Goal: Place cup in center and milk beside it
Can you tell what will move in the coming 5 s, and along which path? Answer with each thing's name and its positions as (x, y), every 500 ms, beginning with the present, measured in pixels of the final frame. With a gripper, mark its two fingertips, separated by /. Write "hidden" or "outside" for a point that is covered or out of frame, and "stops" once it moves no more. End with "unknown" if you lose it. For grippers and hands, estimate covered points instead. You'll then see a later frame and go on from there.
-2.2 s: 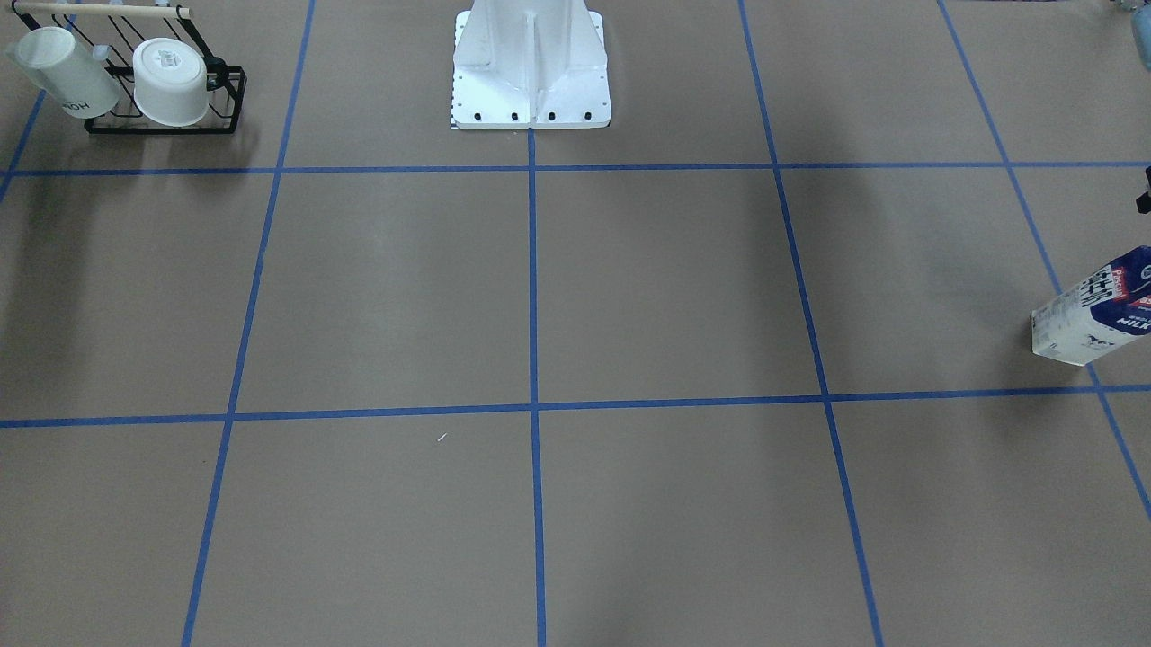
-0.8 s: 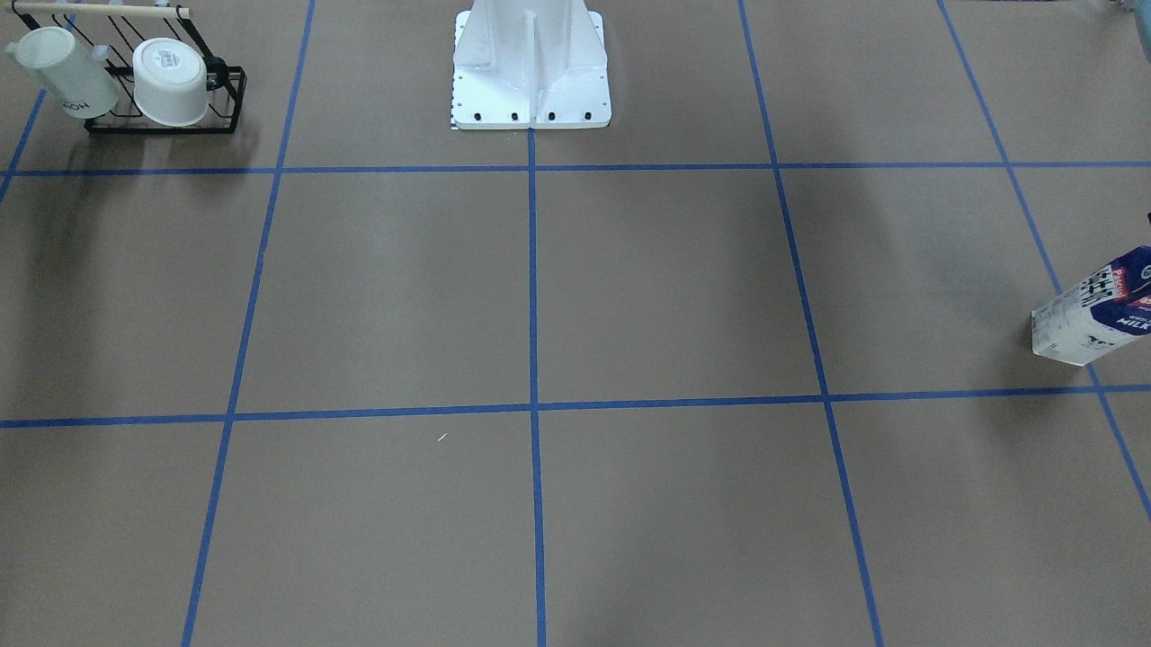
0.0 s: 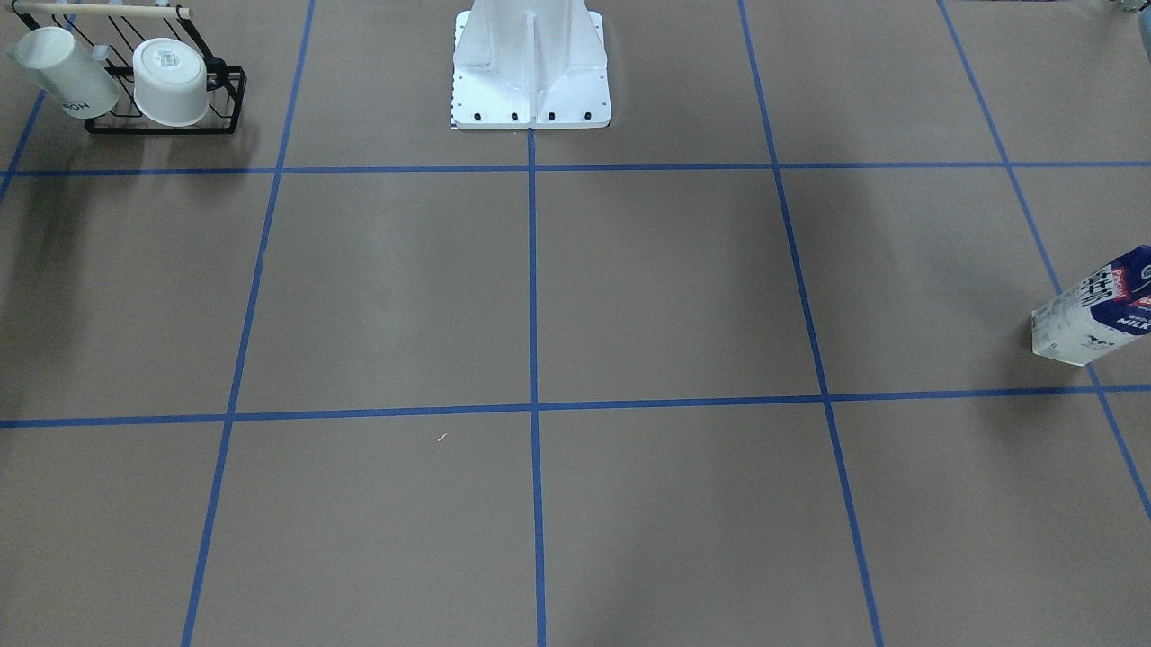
white mug: hidden hidden hidden hidden hidden hidden (395, 341) (481, 276) (499, 273) (516, 269) (523, 269)
left gripper: outside outside outside outside outside outside (404, 318)/(420, 313) (504, 260)/(517, 258) (521, 258)/(534, 256) (538, 256)/(550, 254) (459, 297)/(471, 289)

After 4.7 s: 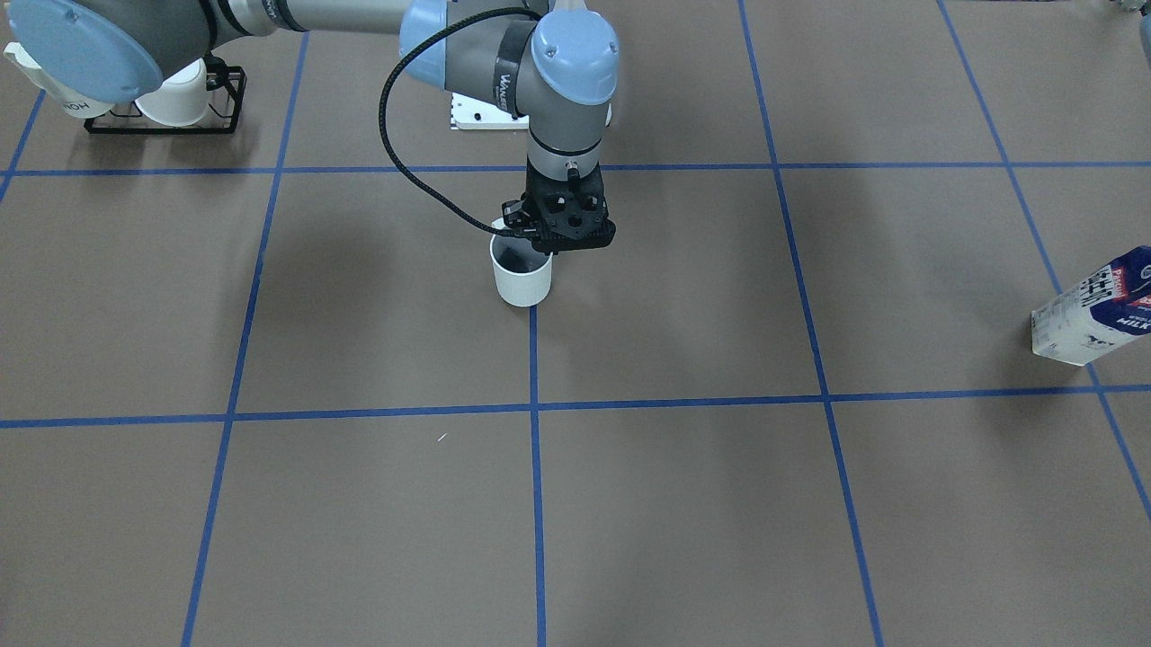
left gripper: (543, 255)/(556, 253) (421, 316)/(433, 305) (299, 377)/(310, 357) (176, 438)/(187, 409) outside outside outside outside outside outside outside

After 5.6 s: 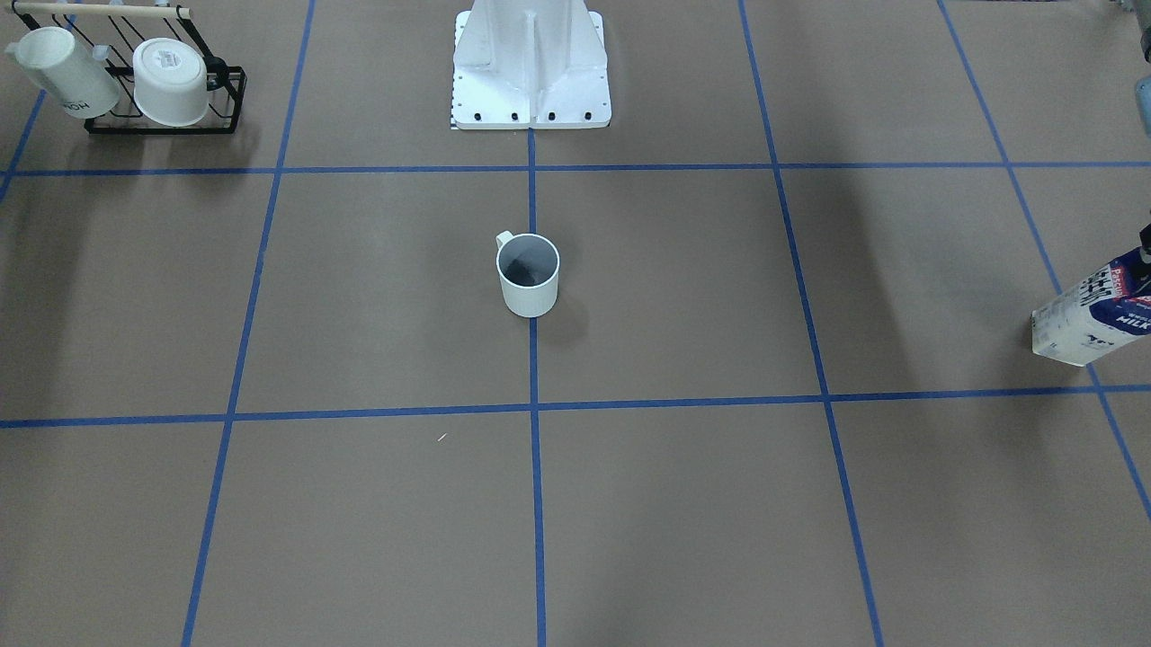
blue and white milk carton: (1101, 309) (1096, 306) (1089, 301) (962, 285) (807, 267) (660, 250) (632, 249) (604, 248) (593, 246) stops
right gripper: outside outside outside outside outside (652, 225)/(705, 221) (618, 228)/(671, 226) (584, 231)/(637, 230) (610, 234)/(679, 239) (741, 228)/(834, 246) outside

